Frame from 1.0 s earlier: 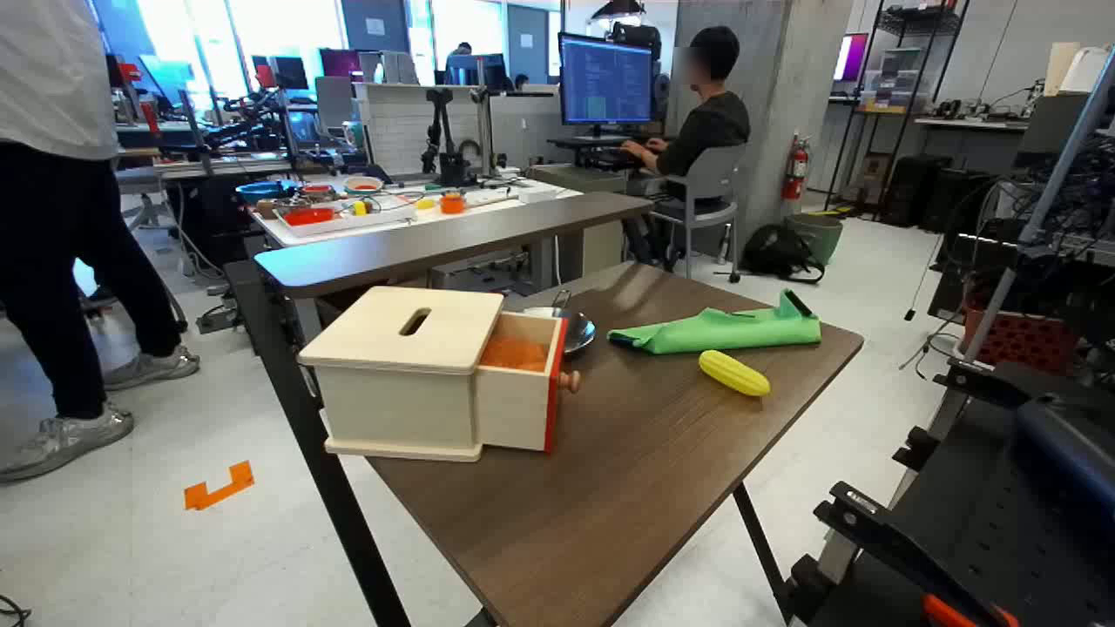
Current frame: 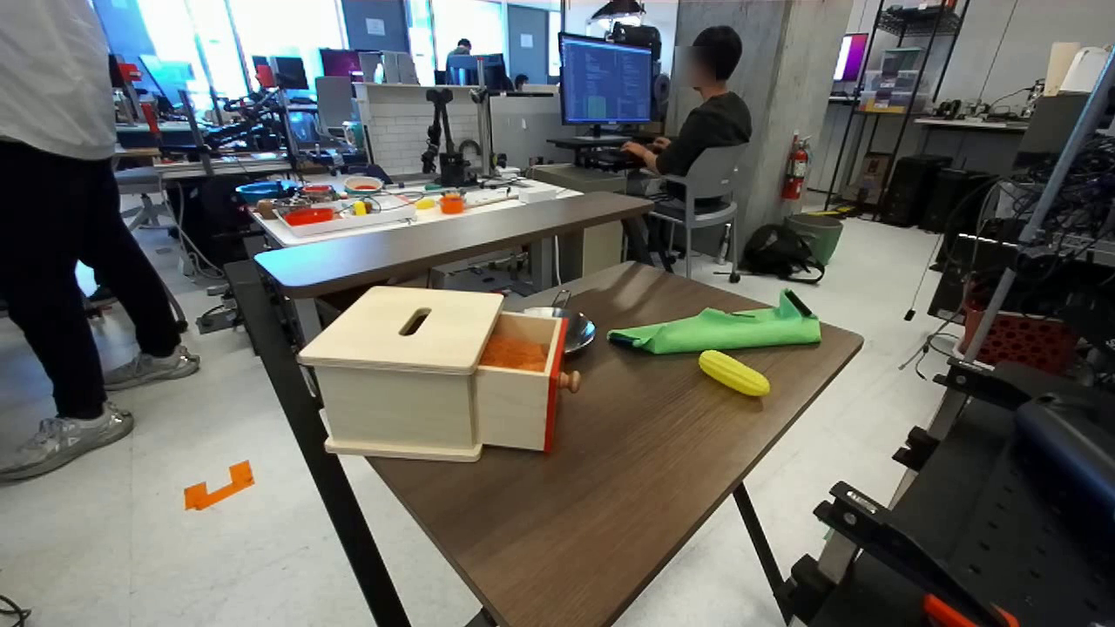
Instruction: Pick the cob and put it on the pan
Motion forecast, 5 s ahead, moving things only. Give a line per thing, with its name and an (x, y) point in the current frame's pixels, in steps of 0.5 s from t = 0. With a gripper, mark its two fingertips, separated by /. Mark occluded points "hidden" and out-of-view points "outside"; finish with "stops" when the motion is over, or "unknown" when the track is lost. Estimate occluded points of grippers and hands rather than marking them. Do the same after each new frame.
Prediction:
yellow corn cob: (733, 373) (733, 373) (733, 373) (733, 373) (733, 373) (733, 373) (733, 373) (725, 364) (710, 350) (672, 305) (628, 280)
gripper: outside outside (691, 101)/(619, 98) (731, 199)/(670, 208) (759, 299)/(702, 317) (767, 338)/(714, 359) (760, 355)/(708, 377) (745, 369)/(714, 383) (727, 365)/(713, 370) (678, 299)/(664, 303) (631, 269)/(617, 272)

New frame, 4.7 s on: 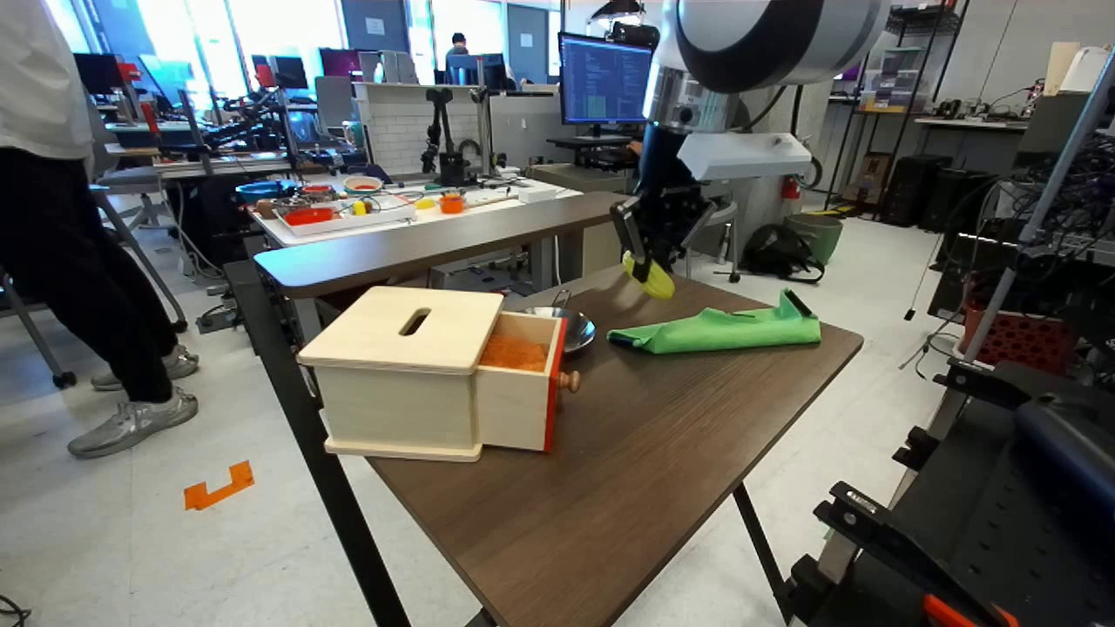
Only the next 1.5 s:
yellow corn cob: (648, 273) (610, 285) (577, 301) (564, 319)
gripper: (654, 275)/(641, 279) (610, 276)/(596, 279) (585, 302)/(571, 305) (570, 320)/(556, 323)

